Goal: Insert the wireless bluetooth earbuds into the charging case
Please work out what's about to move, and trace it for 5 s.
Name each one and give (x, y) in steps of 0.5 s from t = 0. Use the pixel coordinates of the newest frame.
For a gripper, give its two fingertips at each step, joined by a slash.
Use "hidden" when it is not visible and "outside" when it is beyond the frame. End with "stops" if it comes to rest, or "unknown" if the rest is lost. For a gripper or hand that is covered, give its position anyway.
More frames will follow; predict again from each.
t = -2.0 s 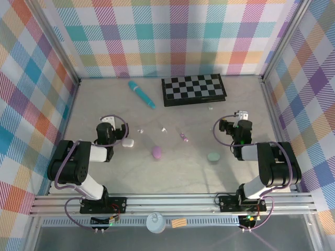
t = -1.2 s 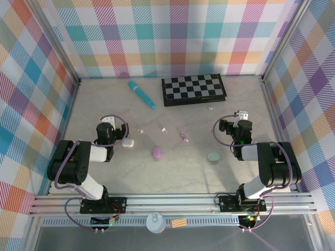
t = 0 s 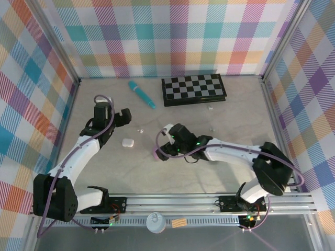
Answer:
pink charging case: (157, 152) hidden (157, 152) (157, 152) (164, 154) (165, 153) (165, 153) (165, 152) (164, 152) (173, 142) (183, 130)
robot's left gripper: (108, 117)/(126, 113) (107, 119)/(125, 114) (108, 120)/(126, 115) (110, 120)/(127, 115) (107, 120)/(125, 116) (142, 136)/(157, 145) (161, 148)/(169, 161) (163, 147)/(170, 157) (163, 151)/(167, 157) (170, 145)/(173, 151) (186, 128)/(189, 135)
robot's right gripper: (160, 151)/(174, 141) (152, 159)/(163, 150) (164, 159)/(173, 151) (156, 155)/(163, 145) (159, 146)/(168, 139) (173, 132)/(185, 129) (188, 130)/(200, 129) (188, 130)/(200, 129) (188, 131)/(200, 130) (191, 126)/(200, 130) (189, 131)/(192, 137)

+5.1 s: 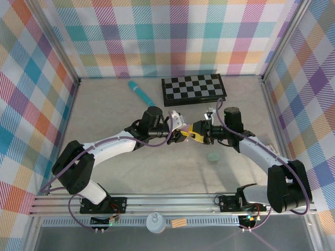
pink charging case: (184, 129) (184, 128) (183, 119) (183, 110) (182, 110) (181, 111) stops
robot's left gripper: (187, 128)/(189, 135) (187, 126)/(190, 139) (177, 109)/(184, 122) (180, 110)/(185, 122) (182, 109)/(185, 118) (183, 111)/(185, 118) (183, 111)/(185, 119) (183, 112)/(185, 118) stops
robot's right gripper: (189, 130)/(191, 136) (189, 130)/(189, 132) (186, 117)/(186, 119) (188, 111)/(188, 113) (187, 112)/(186, 115) (186, 113)/(186, 115) (186, 113)/(185, 115) (185, 113)/(185, 116) (187, 109)/(188, 116) (183, 123)/(191, 119) (182, 122)/(191, 119)

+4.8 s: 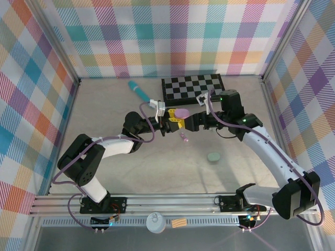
pink charging case: (182, 113) (181, 113) (179, 113) (178, 113) (176, 112) (172, 112) (167, 113) (163, 113) stops
robot's left gripper: (184, 115)/(185, 120) (183, 115)/(184, 120) (183, 116)/(184, 121) (184, 118)/(184, 123) (181, 116)/(182, 122) (168, 115)/(169, 120) (163, 117)/(164, 122) stops
robot's right gripper: (182, 123)/(191, 120) (182, 121)/(191, 118) (183, 118)/(193, 115) (183, 108)/(194, 104) (186, 106)/(197, 102) (195, 117)/(209, 120) (184, 133)/(194, 135) (179, 133)/(188, 135) (180, 139)/(187, 141) (181, 137)/(188, 138) (179, 136)/(186, 138)

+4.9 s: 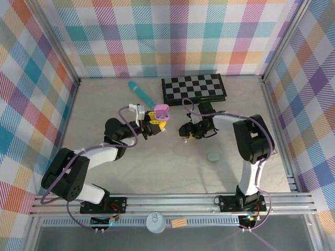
robot's left gripper: (164, 116)/(165, 121) (164, 116)/(165, 121) (164, 116)/(165, 121) (164, 116)/(165, 121) (164, 116)/(165, 121) (164, 116)/(165, 121) (164, 114)/(166, 119) (165, 112)/(167, 117) (169, 114)/(172, 119) stops
robot's right gripper: (179, 136)/(186, 137) (181, 138)/(185, 139) (182, 140)/(186, 141) (183, 140)/(186, 141) (190, 135)/(193, 135) (201, 137)/(203, 137) (205, 134)/(208, 134) (198, 124)/(201, 124) (175, 111)/(179, 111) (166, 113)/(170, 112) (164, 113)/(167, 113)

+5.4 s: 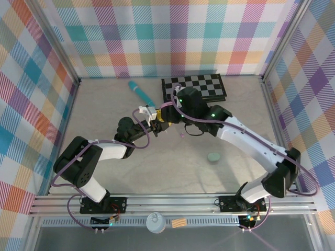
pink charging case: (167, 110) (164, 107) (158, 108) (154, 110) stops
pink earbud: hidden (166, 111) (160, 113) (157, 114) stops
pink earbud: (182, 135) (182, 135) (182, 135) hidden hidden hidden (177, 131) stops
robot's left gripper: (169, 113)/(172, 117) (166, 109)/(169, 114) (159, 111)/(162, 116) (155, 112)/(158, 117) stops
robot's right gripper: (163, 113)/(173, 112) (198, 117)/(209, 118) (185, 130)/(194, 131) (176, 132)/(183, 135) (176, 135)/(183, 138) (175, 129)/(181, 131) (177, 129)/(182, 131) (178, 129)/(181, 131) (177, 128)/(180, 130) (176, 128)/(180, 130) (174, 129)/(178, 131)

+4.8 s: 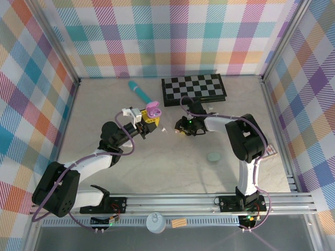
pink charging case: (153, 110) (153, 110) (153, 111) (153, 111) (153, 111) (154, 111) (155, 112) (158, 112) (156, 111) (143, 105) (131, 101)
pink earbud: (156, 114) (156, 115) (156, 115) (156, 115) (156, 115) (156, 115) (158, 116) (160, 116) (159, 114) (145, 109) (134, 106)
pink earbud: (176, 131) (175, 131) (174, 130) (174, 130) (173, 129) (174, 128) (177, 125) (167, 136) (158, 154) (155, 163) (155, 163)
robot's left gripper: (154, 112)/(158, 117) (154, 113)/(158, 118) (154, 113)/(158, 118) (154, 113)/(158, 118) (154, 113)/(158, 118) (154, 113)/(158, 118) (156, 115)/(159, 119) (160, 115)/(163, 119) (159, 114)/(163, 119) (142, 108)/(146, 112) (130, 105)/(135, 107)
robot's right gripper: (176, 129)/(179, 131) (174, 130)/(178, 132) (174, 129)/(176, 130) (173, 128)/(176, 130) (173, 127)/(175, 129) (175, 127)/(177, 128) (179, 119)/(182, 120) (173, 116)/(175, 116) (168, 111)/(172, 111) (173, 132)/(179, 132) (156, 168)/(161, 165)

